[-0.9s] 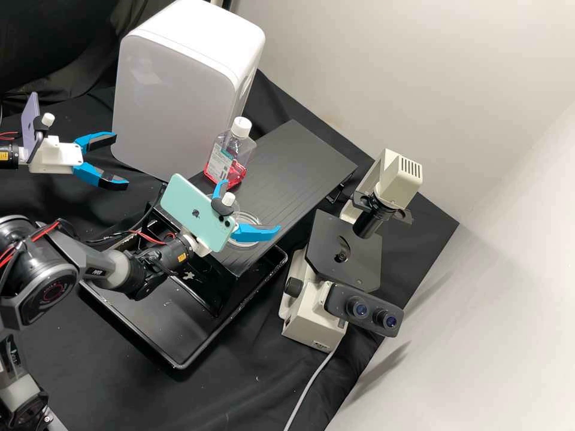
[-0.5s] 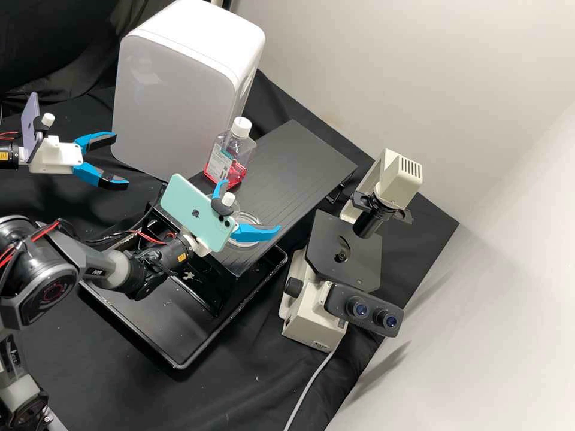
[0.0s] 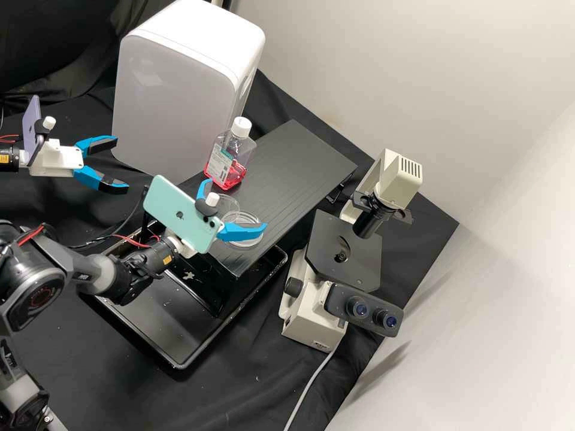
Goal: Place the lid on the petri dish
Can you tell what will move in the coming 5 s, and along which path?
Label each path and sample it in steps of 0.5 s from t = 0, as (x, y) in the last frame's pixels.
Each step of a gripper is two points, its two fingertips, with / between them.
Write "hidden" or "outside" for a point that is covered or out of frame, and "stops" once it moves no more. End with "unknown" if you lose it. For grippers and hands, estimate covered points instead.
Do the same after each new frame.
clear petri dish lid: (218, 208) (218, 208) (218, 208) (219, 209) (224, 211) (228, 212) (233, 217) (238, 222) (242, 227) stops
robot's right gripper: (263, 227)/(211, 183) (245, 225)/(192, 190) (243, 220)/(205, 194) (246, 223)/(208, 196) (248, 224)/(211, 197) (261, 240)/(226, 207) (265, 256)/(219, 205) (264, 257)/(219, 206) (265, 253)/(233, 216) (264, 254)/(233, 218) (260, 248)/(228, 213)

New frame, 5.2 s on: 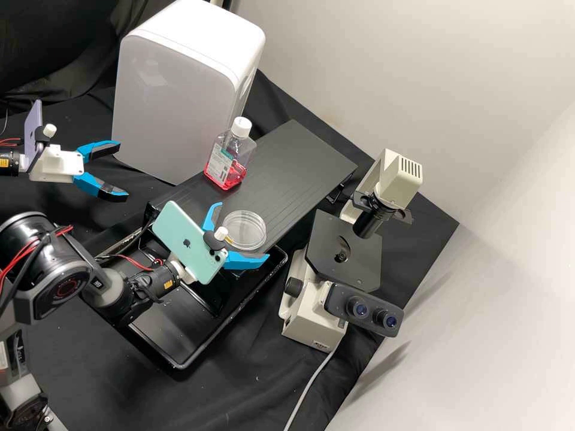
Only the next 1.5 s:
robot's right gripper: (265, 258)/(220, 207) (264, 254)/(232, 217) (265, 254)/(233, 217) (255, 247)/(222, 212)

